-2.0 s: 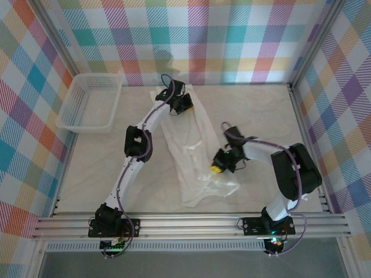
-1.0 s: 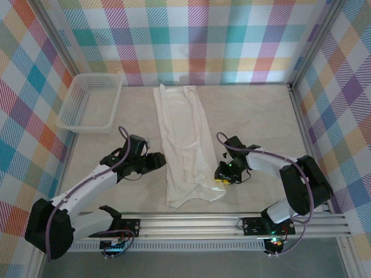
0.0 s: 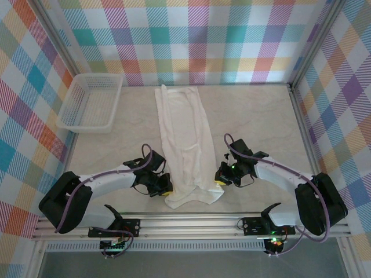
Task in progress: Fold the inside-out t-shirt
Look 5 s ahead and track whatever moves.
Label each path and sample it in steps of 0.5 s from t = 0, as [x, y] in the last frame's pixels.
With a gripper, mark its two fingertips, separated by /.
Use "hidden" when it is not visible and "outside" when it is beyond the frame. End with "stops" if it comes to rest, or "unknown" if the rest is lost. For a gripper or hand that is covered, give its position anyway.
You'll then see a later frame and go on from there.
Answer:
white t-shirt: [187, 148] [191, 158] [191, 146] [190, 126] [190, 125] [190, 125] [192, 157] [193, 164] stops
robot's left gripper: [172, 192]/[172, 192] [169, 203]/[169, 203] [169, 158]/[169, 158] [164, 102]/[168, 100] [150, 126]/[161, 119] [167, 143]/[167, 143] [161, 184]/[174, 179] [160, 162]/[175, 157] [168, 154]/[173, 152] [169, 134]/[172, 133] [157, 127]/[165, 121]
robot's right gripper: [215, 181]/[215, 181] [224, 199]/[224, 199] [214, 162]/[215, 162] [208, 102]/[213, 105] [215, 129]/[227, 135] [215, 144]/[215, 144] [219, 179]/[226, 182] [214, 160]/[223, 164] [213, 153]/[214, 154] [216, 133]/[219, 136] [224, 123]/[233, 130]

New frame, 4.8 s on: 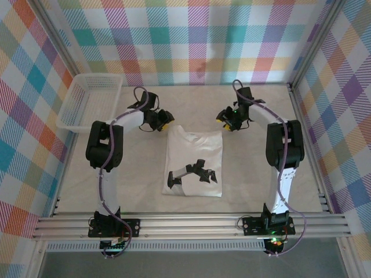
white t-shirt: [194, 163] [194, 163] [194, 164] [194, 164] [194, 164] [196, 152] [199, 139] [198, 148] [198, 153] stops
robot's left gripper: [167, 125]/[172, 121] [161, 133]/[170, 128] [173, 133]/[177, 132] [176, 134]/[176, 134] [176, 135]/[176, 135] [176, 135]/[176, 135] [162, 83]/[162, 83] [168, 163]/[168, 163] [172, 135]/[172, 135] [168, 138]/[174, 135] [166, 158]/[173, 155]
robot's right gripper: [218, 121]/[224, 126] [225, 135]/[236, 142] [223, 134]/[235, 142] [218, 138]/[231, 146] [214, 134]/[222, 139] [213, 136]/[213, 136] [217, 84]/[217, 85] [219, 159]/[219, 159] [219, 139]/[220, 140] [219, 134]/[228, 139] [213, 159]/[220, 161]

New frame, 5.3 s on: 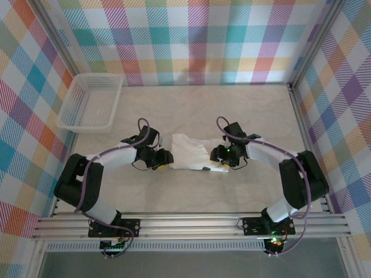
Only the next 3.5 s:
white t-shirt: [200, 154] [225, 142] [266, 123] [268, 121] [276, 95] stops
robot's left gripper: [165, 165]/[172, 163] [204, 154]/[208, 153] [230, 137]/[238, 136] [170, 134]/[186, 132] [146, 147]/[166, 144] [108, 149]/[131, 145] [109, 149]/[129, 145] [119, 140]/[138, 138]
robot's right gripper: [213, 159]/[222, 162] [241, 153]/[248, 164] [260, 144]/[263, 156] [261, 127]/[263, 132] [266, 96]/[268, 100] [269, 108]/[280, 118] [249, 141]/[267, 144] [244, 133]/[263, 133]

